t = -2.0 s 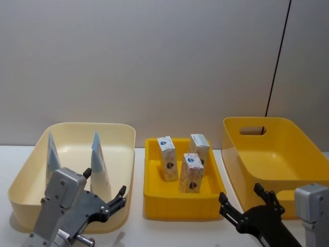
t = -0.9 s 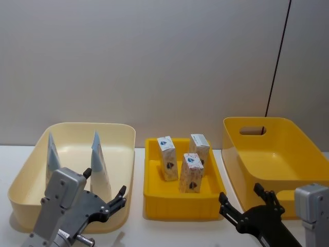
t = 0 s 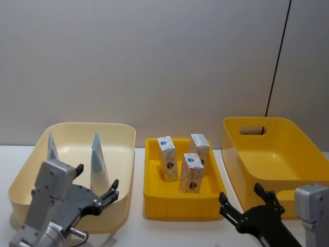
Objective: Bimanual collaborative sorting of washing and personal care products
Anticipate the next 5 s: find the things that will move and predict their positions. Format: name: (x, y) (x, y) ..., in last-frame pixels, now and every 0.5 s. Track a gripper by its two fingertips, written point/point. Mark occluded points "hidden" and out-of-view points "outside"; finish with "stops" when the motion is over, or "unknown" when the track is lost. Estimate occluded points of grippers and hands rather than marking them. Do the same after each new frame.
blue and white tube: (100, 170) (100, 170) (100, 170) (99, 170) (98, 169) (98, 150) (98, 131) (115, 136) (137, 145) (151, 151) (154, 149)
robot's left gripper: (81, 164)/(115, 180) (73, 157)/(106, 168) (77, 149)/(108, 157) (83, 144)/(109, 151) (91, 145)/(103, 147) (92, 138)/(97, 140) (93, 110)/(98, 112) (112, 98)/(117, 100) (142, 120)/(147, 122) (150, 125)/(155, 128) (152, 123)/(157, 126)
robot's right gripper: (221, 194)/(256, 184) (221, 194)/(256, 184) (221, 194)/(256, 184) (221, 194)/(256, 184) (221, 194)/(256, 184) (221, 194)/(256, 184) (221, 194)/(256, 184) (221, 194)/(256, 184) (221, 194)/(256, 184) (221, 194)/(256, 184) (213, 193)/(246, 181)

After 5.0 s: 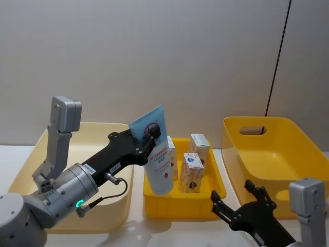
blue and white tube: (154, 149) (154, 149) (155, 149) (155, 149) (153, 150) (152, 150) (161, 146) (183, 136) (227, 120) (277, 105) (305, 113)
robot's left gripper: (152, 123)/(157, 126) (153, 123)/(157, 126) (153, 123)/(157, 125) (153, 123)/(157, 125) (153, 123)/(157, 125) (152, 121)/(160, 126) (146, 118)/(168, 129) (143, 117)/(170, 131) stops
robot's right gripper: (213, 193)/(246, 181) (185, 189)/(215, 174) (160, 177)/(188, 159) (146, 173)/(172, 153) (143, 169)/(162, 154) (143, 168)/(159, 155) (147, 165)/(161, 154) (177, 150)/(190, 143) (220, 128)/(232, 123) (269, 111)/(283, 108) (302, 120)/(316, 118)

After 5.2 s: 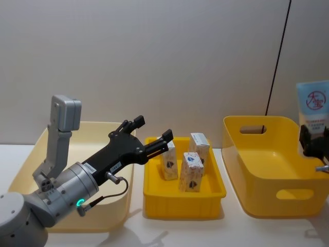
blue and white tube: (314, 119) (300, 135) (287, 150) (273, 165) stops
robot's left gripper: (143, 117)/(170, 131) (143, 117)/(170, 131) (143, 117)/(170, 131) (143, 117)/(170, 131) (143, 117)/(170, 131) (133, 129)/(162, 144) (112, 151)/(143, 167) (93, 167)/(126, 184) (89, 169)/(123, 186) stops
robot's right gripper: (304, 128)/(319, 125) (296, 139)/(310, 136) (287, 143)/(312, 137) (283, 146)/(315, 138) (281, 139)/(313, 132) (277, 118)/(309, 112) (271, 122)/(302, 116) (250, 151)/(282, 143) (231, 179)/(264, 169) (218, 199)/(253, 189) (215, 203)/(249, 192)

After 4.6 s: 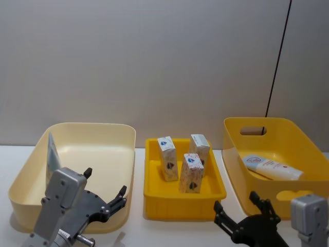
pink patterned small box: (191, 173) (191, 173) (191, 173) (191, 173) (191, 173) (191, 173) (192, 172) (192, 171) (192, 171) (192, 171) (192, 162)
robot's right gripper: (216, 203)/(251, 193) (215, 197)/(249, 187) (214, 186)/(248, 177) (214, 184)/(248, 174) (209, 180)/(243, 171) (201, 174)/(234, 166) (193, 168)/(224, 160) (184, 166)/(215, 160) (184, 166)/(208, 161) (188, 165)/(202, 162) (187, 155)/(201, 152)

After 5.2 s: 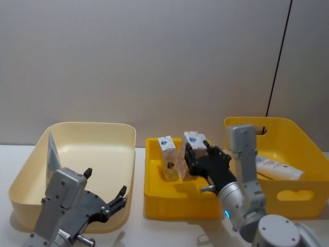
pink patterned small box: (192, 156) (211, 118) (271, 98) (294, 112) (286, 139) (277, 163) (277, 181) stops
robot's right gripper: (189, 144)/(203, 141) (215, 106)/(230, 104) (281, 83)/(298, 84) (301, 101)/(318, 102) (286, 129)/(302, 128) (273, 150)/(289, 148) (262, 156)/(292, 153) (261, 153)/(295, 150) (266, 134)/(301, 131) (263, 135)/(298, 132) (243, 162)/(278, 156)

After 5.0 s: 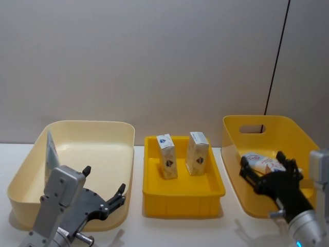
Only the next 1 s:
robot's right gripper: (243, 162)/(278, 156) (223, 191)/(257, 182) (221, 194)/(255, 184)

